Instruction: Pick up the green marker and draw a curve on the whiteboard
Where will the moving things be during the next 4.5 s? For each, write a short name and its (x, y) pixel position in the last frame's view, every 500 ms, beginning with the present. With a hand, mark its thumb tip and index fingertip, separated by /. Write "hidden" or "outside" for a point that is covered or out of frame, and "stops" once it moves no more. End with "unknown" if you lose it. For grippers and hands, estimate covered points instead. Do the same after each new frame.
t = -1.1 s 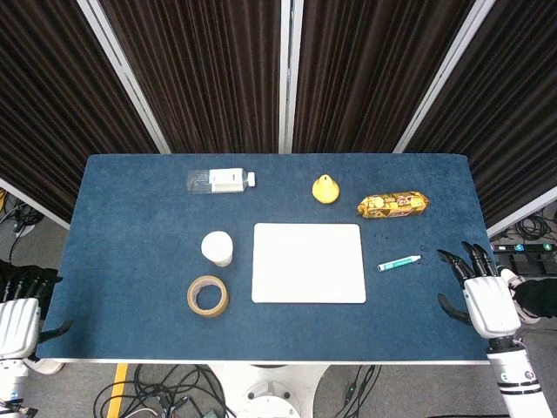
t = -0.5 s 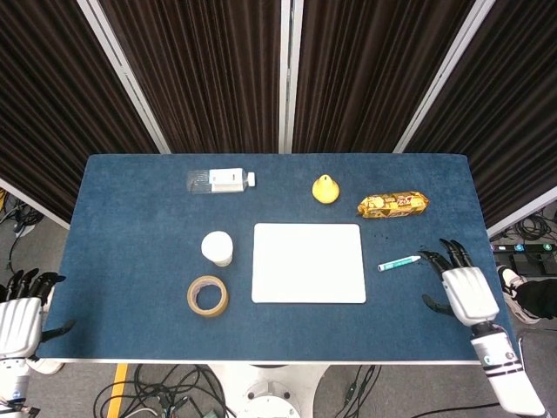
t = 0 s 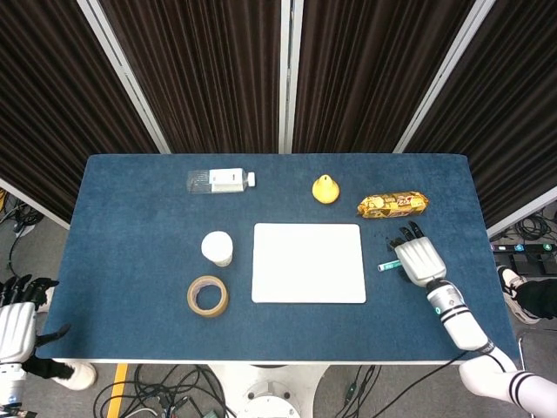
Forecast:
green marker: (399, 263) (399, 263) (399, 263) (372, 260) (312, 262) (290, 259) (291, 260) (334, 257) (376, 253) (395, 256)
right robot hand: (399, 269)/(389, 243) (386, 266)/(377, 249) (387, 267)/(378, 251) (363, 266)/(357, 253) (308, 262)/(308, 253) (286, 257)/(287, 249) (287, 259)/(288, 252) (329, 255)/(331, 247) (365, 259)/(362, 246) (383, 259)/(374, 238)

